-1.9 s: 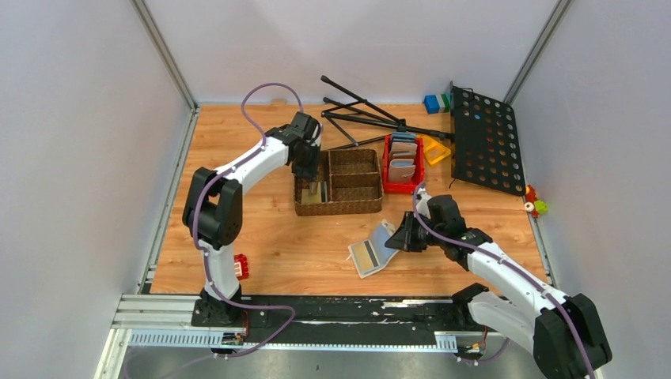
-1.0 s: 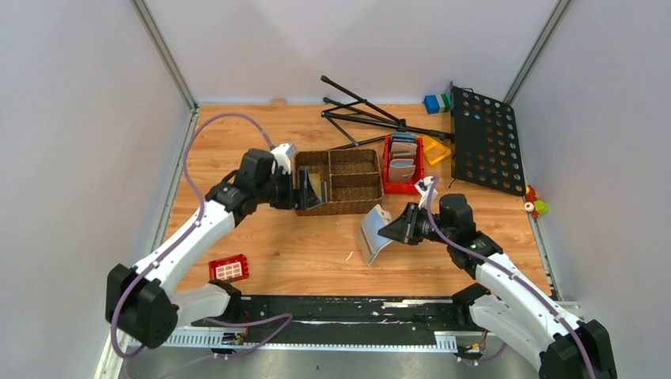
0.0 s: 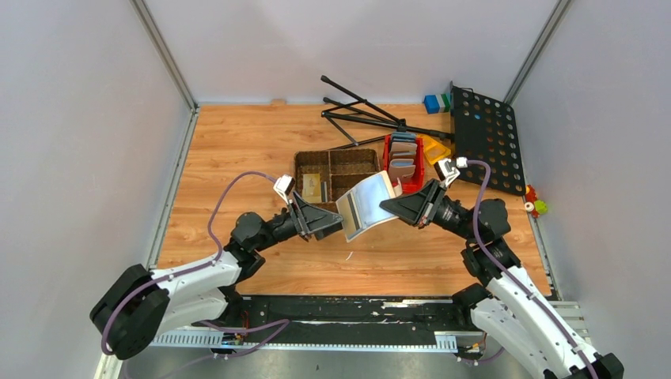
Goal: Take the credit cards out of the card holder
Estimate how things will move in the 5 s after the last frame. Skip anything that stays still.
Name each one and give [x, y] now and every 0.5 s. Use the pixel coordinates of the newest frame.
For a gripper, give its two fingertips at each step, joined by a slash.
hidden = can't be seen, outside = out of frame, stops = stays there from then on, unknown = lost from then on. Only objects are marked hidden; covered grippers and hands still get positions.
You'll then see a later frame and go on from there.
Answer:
light blue card holder: [367, 205] [364, 206] [361, 209] [358, 218] [366, 220] [368, 221] stops
robot's left gripper: [345, 223]/[343, 216] [343, 214]/[343, 214] [344, 216]/[344, 216] [343, 219]/[343, 219] [351, 222]/[351, 222] [351, 223]/[351, 223] stops
robot's right gripper: [381, 202]/[381, 202] [385, 205]/[384, 205] [385, 203]/[398, 204] [381, 219]/[389, 217] [367, 220]/[370, 220] [364, 220]/[366, 220] [366, 222]/[367, 222] stops

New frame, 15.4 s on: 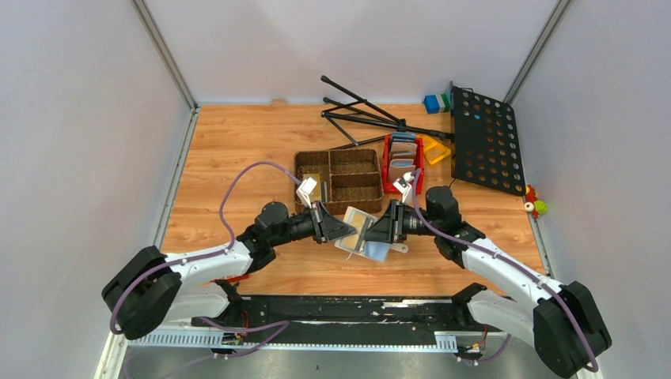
light blue card holder: [364, 235] [365, 238] [362, 237] [360, 236] [360, 232] [360, 229] [361, 226] [361, 223] [360, 220] [359, 217] [359, 215]
gold card with dark stripe: [354, 230] [354, 229] [351, 230] [347, 230] [347, 226] [347, 224] [348, 221] [348, 218] [348, 216] [346, 214] [344, 211]
robot's left gripper: [356, 231]/[356, 231] [356, 227]/[356, 227] [350, 230]/[350, 230] [347, 228]/[347, 228] [347, 223]/[347, 223] [347, 221]/[347, 221] [348, 219]/[348, 219] [348, 215]/[348, 215] stops
robot's right gripper: [361, 235]/[363, 235] [363, 236]/[363, 236] [363, 234]/[364, 234] [361, 230]/[362, 230] [360, 225]/[361, 225] [360, 223]/[360, 223] [359, 222]/[359, 223] [358, 219]/[358, 219] [361, 215]/[360, 214] [358, 212]/[357, 212] [349, 211]/[350, 210]

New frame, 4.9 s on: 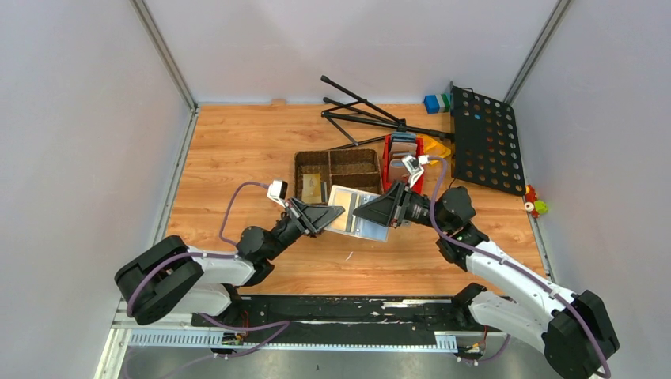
light blue card holder: [359, 214] [358, 216] [356, 220] [357, 225] [358, 231] [357, 232] [354, 230] [350, 227] [337, 223] [326, 224] [321, 232]
gold card with dark stripe: [344, 210] [343, 213] [342, 218] [342, 224] [343, 231] [343, 233] [342, 231] [342, 228] [350, 222] [347, 213] [333, 203]
robot's left gripper: [344, 208]/[344, 208] [346, 210]/[345, 210] [341, 218]/[341, 218] [344, 230]/[345, 230] [346, 236]/[346, 236] [341, 232]/[341, 232] [340, 230]/[340, 230] [337, 227]/[337, 227] [326, 221]/[326, 221] [313, 226]/[313, 226] [303, 239]/[303, 239]
robot's right gripper: [353, 210]/[354, 209] [347, 210]/[348, 210] [346, 216]/[346, 216] [346, 225]/[346, 226] [346, 231]/[347, 231] [346, 227]/[347, 227] [349, 225]/[349, 225] [352, 224]/[352, 224] [361, 221]/[361, 222] [357, 195]/[357, 195] [327, 172]/[327, 172]

